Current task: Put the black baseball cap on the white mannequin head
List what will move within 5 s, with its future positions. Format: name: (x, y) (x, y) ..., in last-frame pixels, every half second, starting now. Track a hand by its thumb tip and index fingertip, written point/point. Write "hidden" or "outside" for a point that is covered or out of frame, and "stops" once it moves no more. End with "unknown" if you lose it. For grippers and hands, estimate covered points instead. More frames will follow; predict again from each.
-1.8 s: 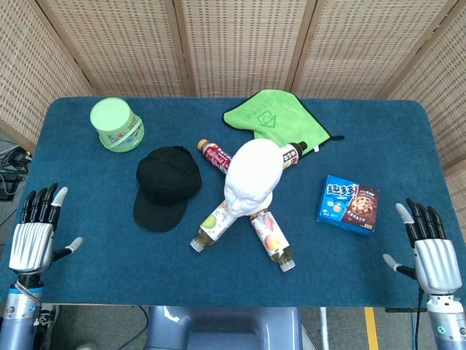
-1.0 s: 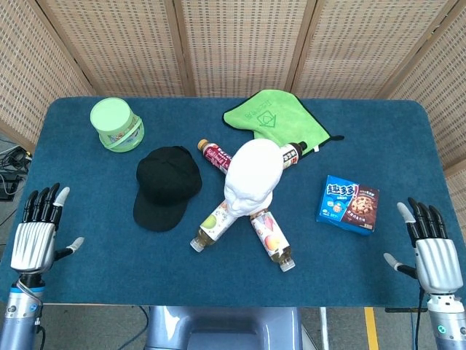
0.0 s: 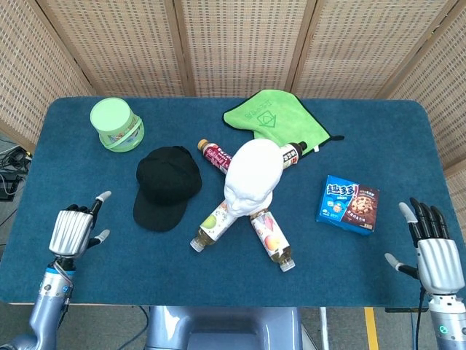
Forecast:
black baseball cap: (167, 187) (167, 187) (167, 187) (167, 187) (167, 187) (169, 185) (171, 183) (170, 181) (169, 179) (169, 177) (168, 171)
left robot hand: (108, 232)/(109, 193) (128, 227)/(135, 198) (138, 227)/(149, 198) (142, 226)/(153, 199) (146, 225)/(157, 201) (149, 222)/(159, 205) (151, 217)/(160, 204) (151, 215)/(158, 202) (150, 211)/(157, 200) (153, 207)/(158, 196) (152, 200)/(156, 190)

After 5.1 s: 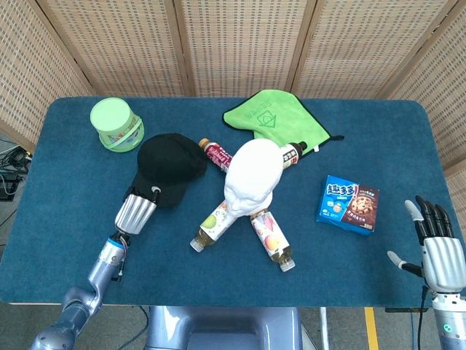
black baseball cap: (168, 169) (159, 152) (157, 147) (165, 126) (216, 120) (258, 141) (261, 153) (258, 160) (255, 163) (252, 163) (252, 167)
left robot hand: (152, 198)/(156, 189) (142, 183)/(143, 174) (137, 177)/(138, 168) (136, 163)/(138, 152) (185, 158)/(188, 145) (232, 176)/(235, 163) (237, 185)/(240, 174) (235, 190)/(238, 180) (233, 193)/(235, 182) (229, 192)/(232, 182) (227, 193)/(229, 184)
right robot hand: (389, 252)/(406, 201) (391, 252)/(411, 201) (390, 252)/(410, 201) (392, 252)/(414, 201) (397, 251)/(420, 200) stops

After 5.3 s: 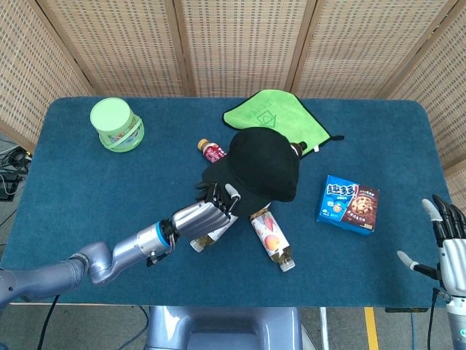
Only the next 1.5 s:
black baseball cap: (253, 170) (249, 176) (248, 179) (247, 180)
left robot hand: (226, 195)/(227, 185) (223, 195)/(228, 184) (223, 198)/(237, 183) (222, 201)/(241, 185)

